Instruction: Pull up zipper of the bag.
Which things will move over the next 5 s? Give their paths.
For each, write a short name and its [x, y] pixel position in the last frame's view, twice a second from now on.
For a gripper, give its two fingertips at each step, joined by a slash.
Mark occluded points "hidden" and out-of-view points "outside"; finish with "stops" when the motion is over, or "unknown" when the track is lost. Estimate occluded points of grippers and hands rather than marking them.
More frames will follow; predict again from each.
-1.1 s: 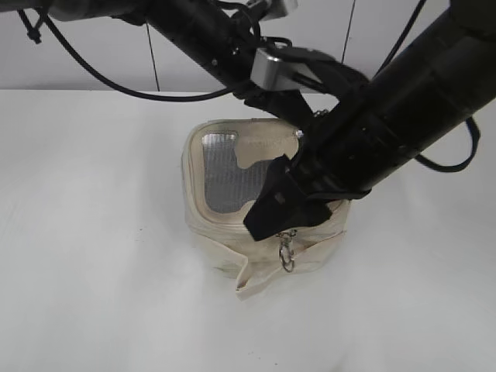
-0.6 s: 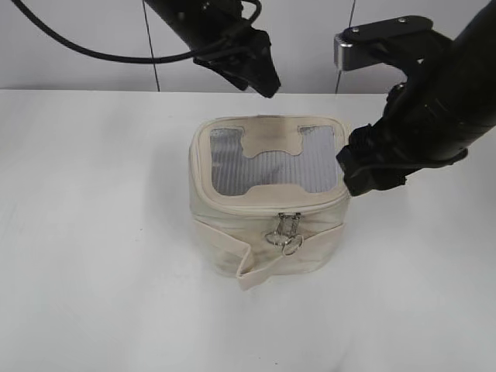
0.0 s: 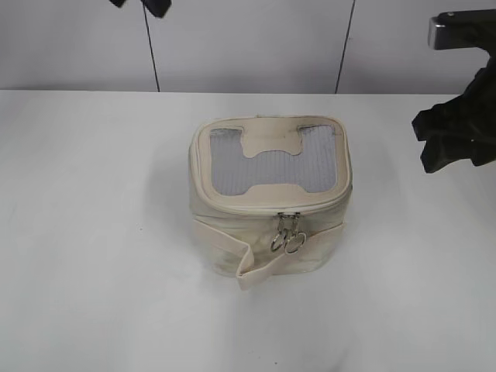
robot's left gripper: outside/[161, 9] outside outside stops
robot's right gripper: [428, 165]/[471, 160] outside outside outside stops

